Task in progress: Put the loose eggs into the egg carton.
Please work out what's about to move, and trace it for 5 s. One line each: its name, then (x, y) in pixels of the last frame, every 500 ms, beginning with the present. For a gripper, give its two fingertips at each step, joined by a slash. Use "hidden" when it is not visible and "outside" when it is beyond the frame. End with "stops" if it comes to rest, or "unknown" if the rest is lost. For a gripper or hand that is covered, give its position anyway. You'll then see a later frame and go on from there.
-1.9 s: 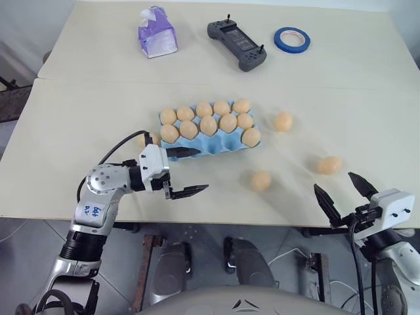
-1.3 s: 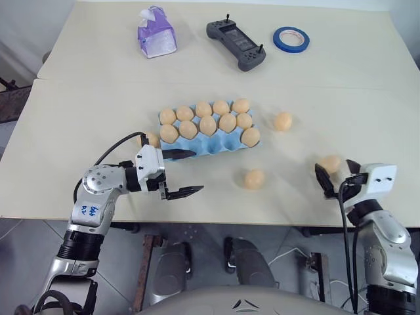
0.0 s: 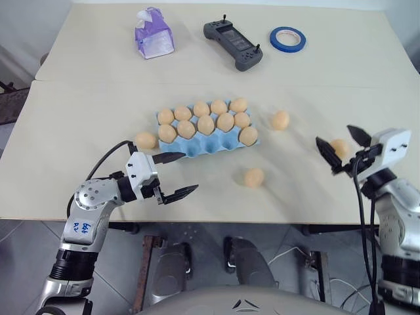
brown egg: (339, 149) (330, 146) (327, 139) (323, 140) (312, 137) (267, 138) (216, 142) (211, 144) (212, 144) (219, 141) (227, 138)
left gripper: (186, 154)/(199, 185) (184, 152)/(198, 183) (182, 150)/(196, 180) (181, 150)/(196, 180) (180, 149)/(195, 179) (176, 149)/(193, 178) (171, 148)/(190, 177) (171, 147)/(190, 176) (165, 153)/(184, 181) (165, 151)/(184, 179) (165, 150)/(184, 178)
right gripper: (316, 136)/(347, 125) (320, 135)/(346, 128) (314, 143)/(335, 139) (310, 142)/(332, 139) (300, 140)/(320, 136) (258, 141)/(277, 127) (212, 143)/(230, 117) (214, 148)/(230, 120) (204, 152)/(217, 128) (212, 148)/(223, 128) (220, 143)/(229, 127)

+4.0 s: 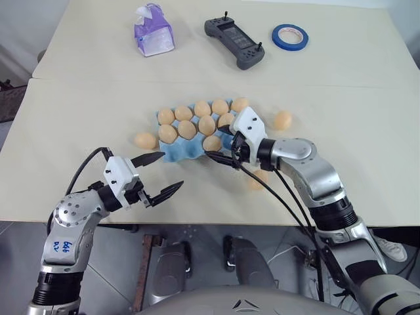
brown egg: (212, 144) (219, 141) (227, 138) (231, 139) (231, 139) (232, 139) (231, 139) (230, 140) stops
brown egg: (259, 180) (257, 180) (256, 180) (257, 180) (257, 180) (258, 180) (247, 164) (228, 143) (211, 142) stops
left gripper: (165, 153)/(184, 181) (165, 151)/(184, 179) (165, 150)/(184, 178) (168, 151)/(186, 179) (174, 153)/(189, 182) (179, 156)/(192, 186) (167, 156)/(183, 185) (151, 157)/(171, 183) (150, 159)/(171, 183) (176, 148)/(192, 177) (190, 146)/(202, 177)
right gripper: (204, 152)/(217, 128) (212, 148)/(223, 128) (220, 143)/(229, 127) (226, 154)/(238, 132) (236, 169)/(249, 145) (246, 183)/(260, 158) (231, 171)/(243, 148) (210, 152)/(219, 131) (196, 153)/(209, 125) (291, 153)/(318, 133) (297, 146)/(325, 129)

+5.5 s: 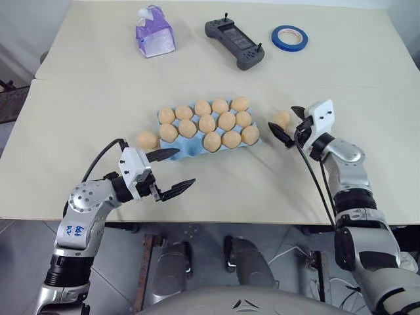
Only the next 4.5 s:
brown egg: (282, 120) (272, 110) (231, 122) (197, 142) (191, 146) (191, 146) (191, 145) (190, 144) stops
brown egg: (147, 140) (141, 142) (142, 142) (145, 141) (146, 140) (146, 140) (149, 141) (157, 142) (165, 144) (170, 145)
left gripper: (180, 150)/(196, 179) (153, 142)/(177, 165) (141, 153)/(166, 174) (136, 158)/(162, 178) (130, 149)/(156, 168) (128, 132)/(153, 149) (135, 123)/(159, 139) (146, 126)/(169, 145) (158, 129)/(178, 150) (153, 129)/(174, 151)
right gripper: (268, 122)/(291, 107) (258, 112)/(278, 102) (221, 127)/(238, 107) (194, 146)/(207, 116) (221, 160)/(233, 127) (238, 170)/(250, 138) (247, 175)/(260, 143) (245, 173)/(258, 141) (243, 171)/(256, 139) (240, 171)/(253, 138)

